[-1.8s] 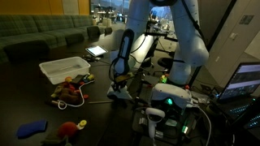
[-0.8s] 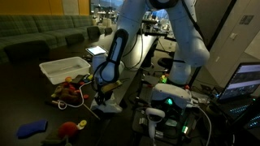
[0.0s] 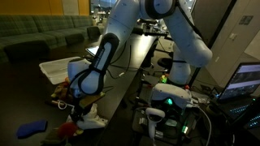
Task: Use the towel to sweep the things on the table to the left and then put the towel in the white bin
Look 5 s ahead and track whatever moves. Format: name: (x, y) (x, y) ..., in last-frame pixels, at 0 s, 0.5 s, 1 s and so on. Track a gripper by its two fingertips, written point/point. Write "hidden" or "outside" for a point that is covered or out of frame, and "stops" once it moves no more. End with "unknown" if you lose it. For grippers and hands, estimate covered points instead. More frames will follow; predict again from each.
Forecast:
white towel: (88, 119) (78, 127) (72, 129) (76, 119) (89, 100) (102, 81) (109, 73) (107, 73) (104, 72) (102, 71) (98, 72)
red plush radish with green leaves: (63, 133) (52, 140) (48, 142) (52, 140) stops
thin wooden stick: (74, 123) hidden hidden (68, 137) stops
gripper: (85, 120)/(83, 121) (68, 128)/(66, 130) (62, 128)/(59, 129) (75, 113)/(73, 114) (92, 88)/(90, 89) (102, 73)/(101, 73) (108, 66)/(107, 66) (104, 67)/(103, 67) (101, 65)/(100, 65) (96, 66)/(95, 66) (90, 69)/(89, 69)

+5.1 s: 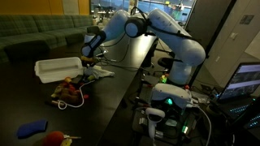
white towel: (97, 73) (97, 73) (93, 77) (87, 85) (78, 97) (70, 109) (62, 114) (56, 100) (76, 81) (100, 74) (107, 80)
blue sponge: (32, 128) (32, 128) (32, 128) (32, 128) (23, 132) (15, 135) (9, 137) stops
brown plush toy: (69, 96) (69, 96) (69, 97) (66, 100) (58, 108) (49, 116) (43, 121) stops
white cord: (76, 97) (76, 97) (76, 99) (75, 106) (71, 112) (67, 119) (64, 123) stops
yellow tub with lime lid: (90, 77) (90, 78) (90, 82) (88, 91) (87, 95) (86, 98) (85, 101) stops
black block: (77, 80) (77, 80) (75, 82) (65, 87) (61, 90) (57, 92) (55, 94) hidden (55, 94) stops
white marker: (84, 78) (84, 79) (83, 82) hidden hidden hidden hidden hidden (67, 102) stops
red toy strawberry: (72, 88) (72, 88) (71, 89) (67, 92) hidden hidden hidden hidden (56, 107) stops
gripper: (89, 69)/(88, 69) (89, 70)/(88, 70) (87, 76)/(85, 76) (79, 87)/(78, 87) (69, 97)/(67, 98) (59, 110)/(57, 111) (50, 118)/(47, 119) (47, 93)/(44, 93) (74, 68)/(72, 68) (99, 64)/(98, 64) (106, 72)/(105, 72)

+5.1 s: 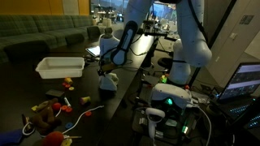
white towel: (108, 82) (105, 94) (99, 103) (92, 112) (77, 117) (61, 123) (45, 128) (63, 101) (80, 73) (83, 73) (84, 77)
red plush radish with green leaves: (52, 140) (52, 140) (52, 140) (52, 140) (49, 142) (47, 143) (44, 144) stops
white cord: (64, 123) (64, 123) (60, 125) (55, 126) (52, 129) (49, 131) (45, 134) stops
yellow tub with lime lid: (85, 101) (85, 101) (79, 103) (73, 106) (73, 106) (74, 106) (75, 106) stops
gripper: (106, 76)/(104, 77) (101, 94)/(100, 94) (94, 104)/(92, 105) (81, 113)/(80, 114) (65, 128)/(63, 130) (41, 138)/(38, 140) (34, 121)/(31, 122) (53, 83)/(51, 84) (77, 62)/(76, 62) (85, 64)/(83, 65) (79, 75)/(78, 76)

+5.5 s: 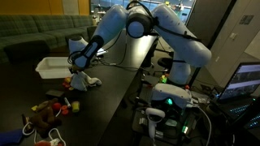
white towel: (84, 82) (82, 81) (80, 81) (76, 82) (65, 90) (54, 99) (44, 103) (37, 99) (39, 77) (58, 66) (78, 69)
blue sponge: (9, 137) (9, 137) (9, 137) (9, 137) (8, 138) (6, 141) stops
brown plush toy: (44, 120) (44, 120) (44, 120) (44, 120) (43, 123) (38, 134) stops
yellow tub with orange lid: (68, 80) (67, 81) (66, 81) (64, 82) hidden hidden (55, 92) stops
black block: (55, 94) (55, 94) (55, 94) (54, 95) (50, 99) (39, 113) (32, 119) (32, 118) (35, 117) stops
white marker: (67, 102) (67, 102) (67, 102) (67, 102) (67, 104) (67, 108) stops
red toy strawberry: (56, 107) (56, 107) (56, 107) (56, 107) (56, 110) (56, 121) stops
gripper: (79, 74)/(78, 74) (79, 71)/(78, 72) (74, 73)/(72, 73) (66, 78)/(65, 78) (56, 92)/(54, 93) (42, 103)/(40, 103) (31, 104)/(28, 104) (26, 92)/(23, 92) (33, 64)/(30, 63) (55, 53)/(53, 53) (77, 59)/(75, 59)

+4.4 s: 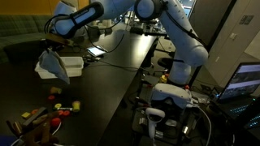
white towel: (54, 65) (76, 68) (87, 75) (87, 80) (83, 81) (75, 86) (67, 90) (52, 97) (33, 104) (19, 103) (19, 87)
yellow tub with orange lid: (56, 90) (54, 92) (55, 91) (55, 92) (55, 92) (53, 93) (51, 95) hidden hidden hidden (38, 107)
black block: (35, 117) (35, 117) (35, 117) (35, 117) (35, 117) (35, 117) (35, 117) (31, 119) (25, 120) (16, 125) (19, 123)
gripper: (50, 54)/(48, 53) (73, 57)/(72, 57) (84, 68)/(82, 68) (83, 74)/(81, 74) (77, 75)/(76, 76) (69, 80)/(68, 80) (58, 86)/(56, 87) (39, 94)/(36, 95) (20, 101)/(17, 102) (2, 94)/outside (4, 74)/(0, 74)

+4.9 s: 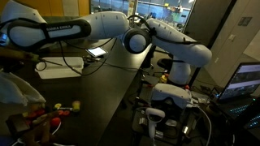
white towel: (17, 89) (33, 75) (51, 70) (68, 72) (86, 77) (104, 82) (100, 89) (91, 96) (75, 104) (55, 114) (36, 120)
brown plush toy: (38, 134) (38, 134) (38, 134) (38, 134) (38, 134) (38, 134) (38, 134) (38, 134) (36, 135) (26, 138) (18, 141)
white cord: (49, 136) (49, 136) (49, 136) (49, 136) (49, 136) (49, 136) (49, 136) (49, 136) (48, 137) (45, 139) (41, 141)
black block: (19, 123) (22, 123) (22, 123) (22, 123) (22, 123) (22, 123) (22, 123) (22, 123) (20, 124) (14, 126) (10, 128)
gripper: (2, 77)/outside (27, 63)/(24, 63) (47, 60)/(44, 60) (69, 61)/(67, 61) (92, 65)/(91, 65) (102, 76)/(101, 77) (99, 86)/(97, 86) (85, 93)/(83, 93) (68, 99)/(66, 99) (45, 113)/(43, 113) (21, 118)/(17, 119)

